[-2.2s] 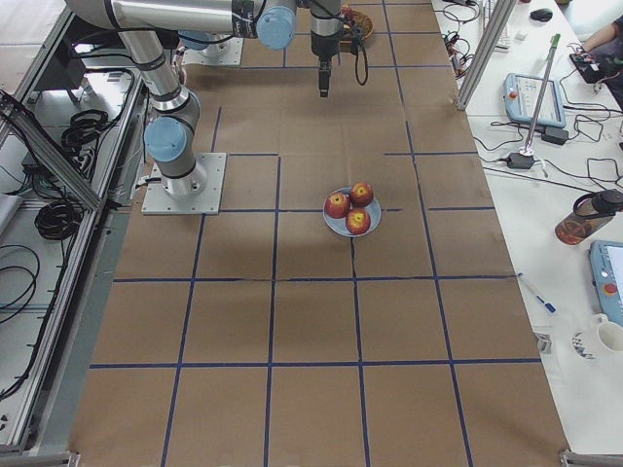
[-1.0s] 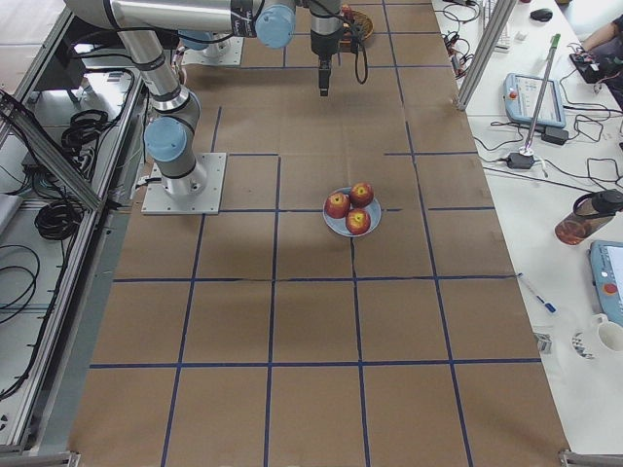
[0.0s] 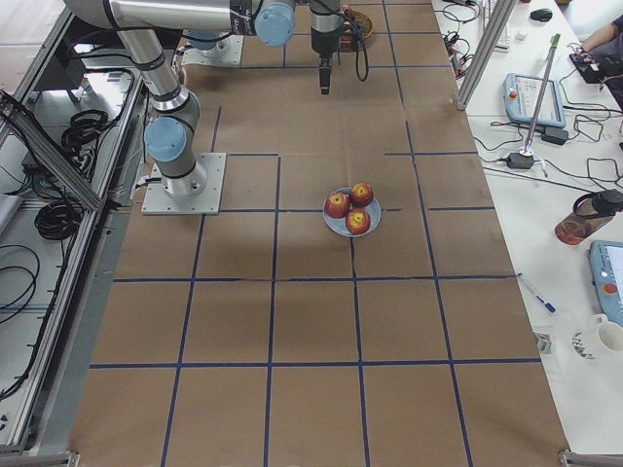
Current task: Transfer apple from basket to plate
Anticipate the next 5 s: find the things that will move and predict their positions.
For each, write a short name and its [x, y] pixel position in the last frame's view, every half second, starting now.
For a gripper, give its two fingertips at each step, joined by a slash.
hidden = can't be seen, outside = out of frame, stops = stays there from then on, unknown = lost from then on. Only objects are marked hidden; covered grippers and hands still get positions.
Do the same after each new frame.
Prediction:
red-yellow apple: [345, 13] [345, 13] hidden hidden hidden hidden hidden hidden [354, 95] [350, 100] [349, 101]
robot's left gripper: outside/[322, 7] [348, 8]/[344, 20] [354, 16]/[349, 26] [354, 25]/[349, 35] [354, 31]/[349, 40] [355, 30]/[353, 35] [361, 33]/[360, 39] [360, 69]/[360, 77] [361, 94]/[360, 103] [357, 100]/[356, 109] [353, 101]/[351, 110]
robot's right gripper: [327, 75]/[325, 95] [326, 76]/[324, 95] [327, 75]/[325, 94] [332, 74]/[330, 93] [332, 76]/[331, 95] [332, 78]/[328, 96] [327, 71]/[323, 89] [318, 82]/[314, 100] [320, 82]/[316, 101] [324, 82]/[321, 101] [328, 82]/[325, 101]

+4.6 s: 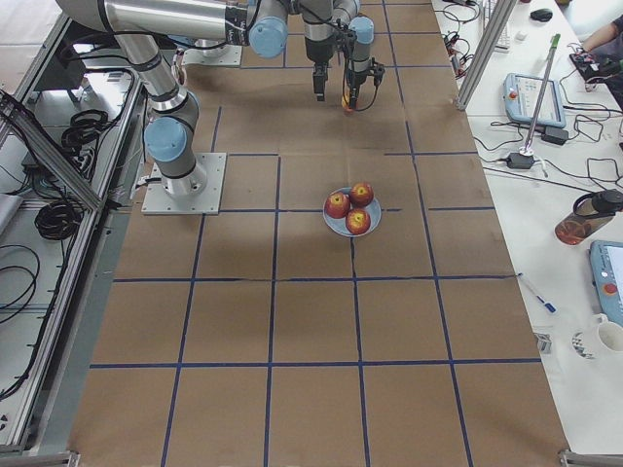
robot's left gripper: [355, 101]/[354, 109] [352, 100]/[351, 110] [353, 86]/[351, 102] [351, 42]/[350, 58] outside/[335, 11] outside outside outside outside outside outside
robot's right gripper: [325, 83]/[321, 101] [331, 81]/[328, 100] [334, 81]/[331, 100] [335, 81]/[332, 100] [340, 81]/[337, 100] [352, 73]/[351, 90] [358, 75]/[357, 92] [357, 88]/[356, 104] [351, 100]/[351, 114] [352, 102]/[352, 112] [361, 98]/[361, 107]

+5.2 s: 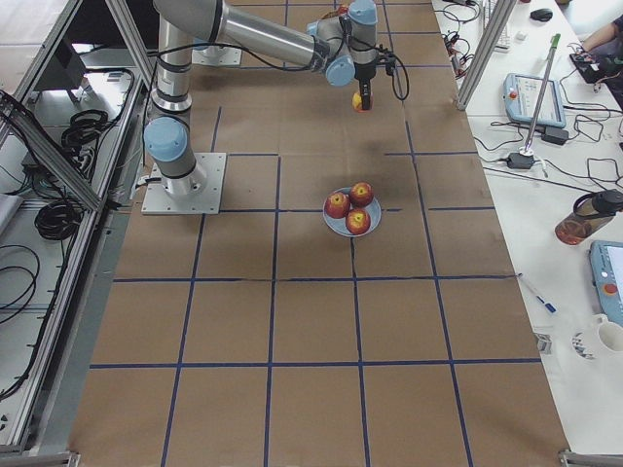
red-yellow apple: [361, 101] [365, 152] [358, 184] [356, 193] stops
robot's right gripper: [366, 105]/[366, 114] [368, 150]/[371, 161] [358, 186]/[362, 198] [355, 193]/[359, 205] [355, 194]/[359, 207] [357, 186]/[364, 207] [368, 166]/[376, 187] [350, 118]/[352, 139] [329, 87]/[329, 107] [330, 78]/[330, 98] [332, 76]/[332, 96]

